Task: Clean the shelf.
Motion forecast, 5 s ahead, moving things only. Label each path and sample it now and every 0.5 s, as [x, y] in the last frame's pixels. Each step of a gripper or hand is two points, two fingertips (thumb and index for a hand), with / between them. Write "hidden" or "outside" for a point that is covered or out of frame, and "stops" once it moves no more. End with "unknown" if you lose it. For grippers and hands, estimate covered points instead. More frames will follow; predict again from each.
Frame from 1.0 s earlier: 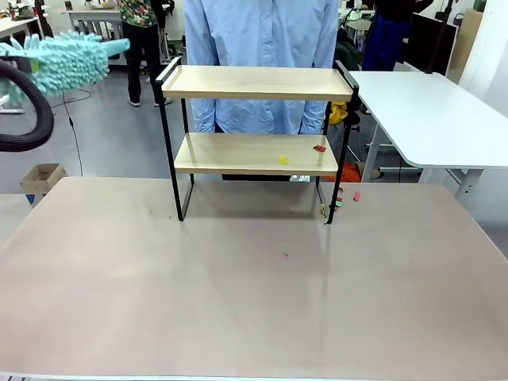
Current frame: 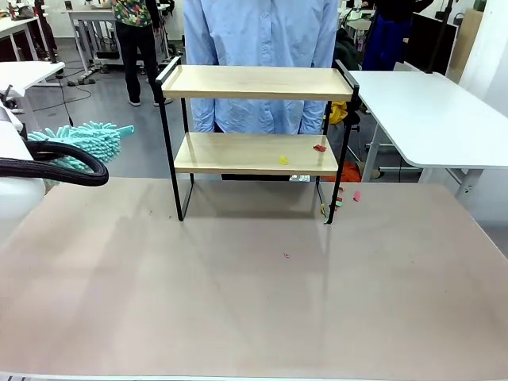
turquoise microfiber duster: [79, 149] [79, 149] [81, 149] [83, 147] [84, 145] [87, 147] [94, 151] [100, 149] [109, 148] [85, 141] hidden
human hand: outside outside outside [112, 116]/[126, 140] [117, 120]/[128, 136] [120, 121]/[130, 136] [125, 123]/[136, 138] [132, 122]/[143, 138] [139, 123]/[149, 139] [118, 115]/[125, 124] outside
robot's left gripper: [66, 151]/[58, 151] [66, 150]/[59, 150] [66, 150]/[59, 150] [67, 150]/[59, 150] [70, 149]/[54, 149] [60, 129]/[31, 131] outside outside outside stops

